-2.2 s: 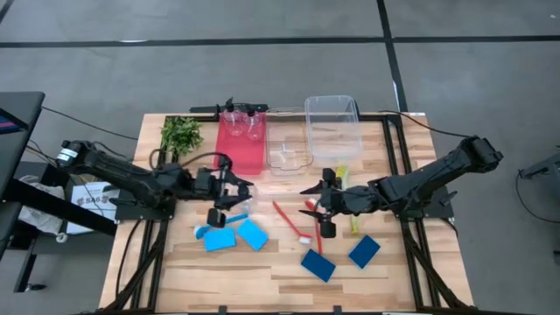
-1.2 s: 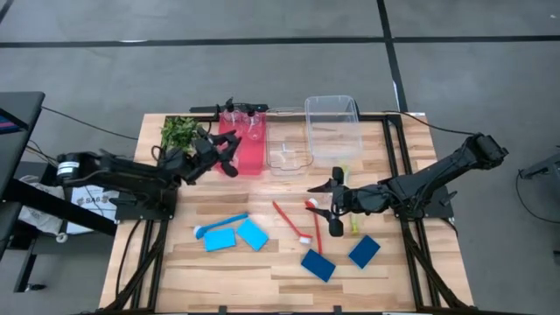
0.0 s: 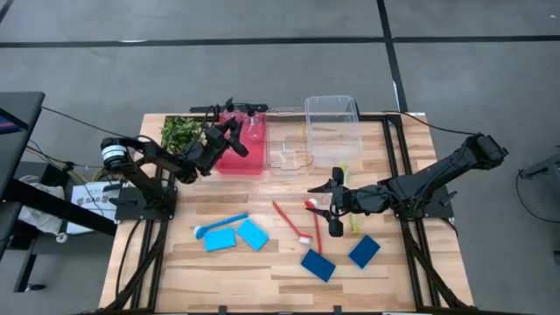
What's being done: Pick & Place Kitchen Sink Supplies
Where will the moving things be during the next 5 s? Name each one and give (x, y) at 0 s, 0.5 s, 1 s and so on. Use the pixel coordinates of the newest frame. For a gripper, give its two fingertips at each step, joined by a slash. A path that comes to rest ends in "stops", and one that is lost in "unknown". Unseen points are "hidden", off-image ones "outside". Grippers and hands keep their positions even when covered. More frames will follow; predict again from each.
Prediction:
left gripper: (235, 118)/(242, 122) (236, 119)/(244, 123) (236, 119)/(244, 123) (236, 119)/(245, 123) (237, 120)/(246, 124) (238, 121)/(247, 126) (238, 122)/(248, 127) (238, 122)/(248, 127) (237, 122)/(249, 129) stops

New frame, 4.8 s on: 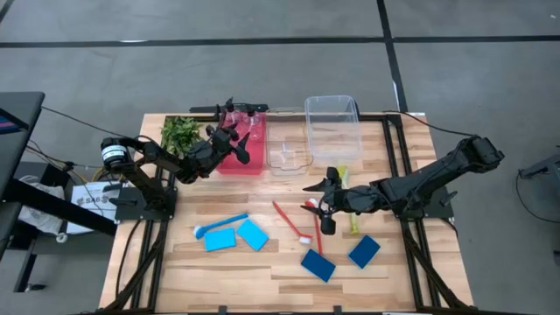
left gripper: (237, 123)/(250, 132) (235, 122)/(249, 131) (233, 121)/(247, 129) (230, 120)/(244, 128) (227, 118)/(243, 125) (228, 119)/(242, 127) (232, 128)/(245, 139) (251, 162)/(255, 180) (252, 167)/(255, 186) stops
right gripper: (303, 189)/(300, 206) (303, 189)/(300, 206) (303, 189)/(300, 206) (303, 189)/(300, 206) (303, 189)/(300, 206) (302, 191)/(300, 208) (300, 200)/(300, 217) (301, 208)/(303, 226) (312, 204)/(313, 223) (339, 201)/(336, 218) (347, 196)/(342, 212)

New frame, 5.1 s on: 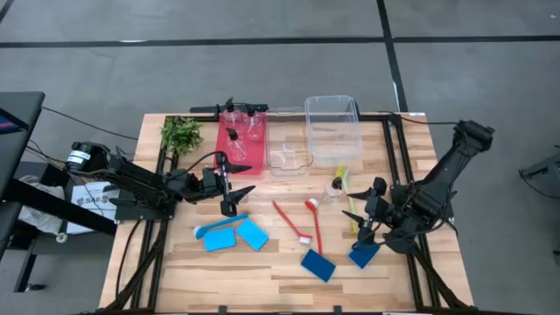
right gripper: (347, 195)/(341, 211) (349, 187)/(343, 201) (354, 184)/(347, 197) (359, 181)/(353, 195) (364, 179)/(358, 192) (361, 180)/(355, 195) (358, 182)/(352, 197) (355, 181)/(348, 196) (355, 177)/(347, 191) (354, 175)/(346, 189) (352, 175)/(344, 187)

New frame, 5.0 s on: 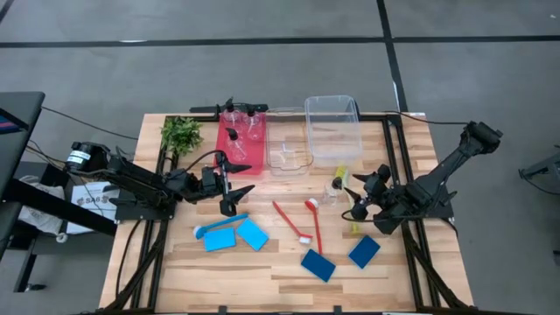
right gripper: (352, 175)/(344, 187) (352, 175)/(344, 187) (350, 176)/(341, 188) (349, 176)/(340, 188) (348, 177)/(339, 190) (347, 177)/(339, 190) (344, 177)/(336, 190) (340, 177)/(333, 190) (339, 177)/(332, 191) (337, 176)/(330, 189) (336, 176)/(329, 186)

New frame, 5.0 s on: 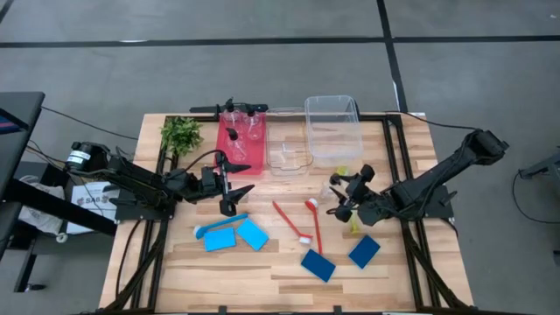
clear soap dispenser bottle: (330, 187) (329, 187) (325, 185) (321, 185) (319, 186) stops
right gripper: (336, 176)/(329, 186) (334, 177)/(330, 185) (333, 177)/(330, 184) (333, 178)/(328, 186) (333, 177)/(327, 187) (333, 172)/(325, 186) (325, 175)/(315, 188) (323, 173)/(312, 186) stops

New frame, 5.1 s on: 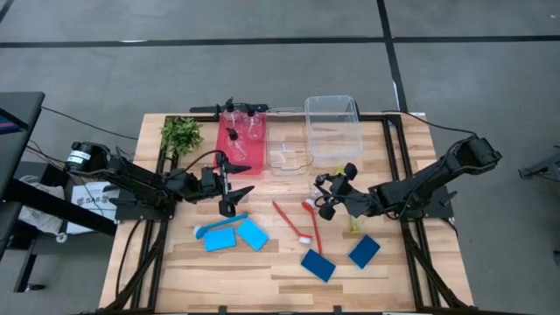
clear soap dispenser bottle: (316, 188) (316, 188) (315, 188) (315, 188) (314, 188) (313, 188) (312, 189) (309, 191) stops
left gripper: (252, 168)/(255, 186) (252, 168)/(255, 186) (253, 171)/(254, 192) (254, 177)/(253, 197) (255, 178)/(253, 198) (256, 178)/(255, 198) (272, 184)/(271, 203) (296, 191)/(295, 211) (307, 188)/(307, 207) stops
right gripper: (320, 176)/(313, 184) (320, 176)/(312, 184) (319, 176)/(312, 184) (319, 176)/(312, 184) (318, 175)/(310, 184) (316, 176)/(310, 184) (315, 177)/(309, 185) (313, 179)/(307, 187) (310, 182)/(306, 189) stops

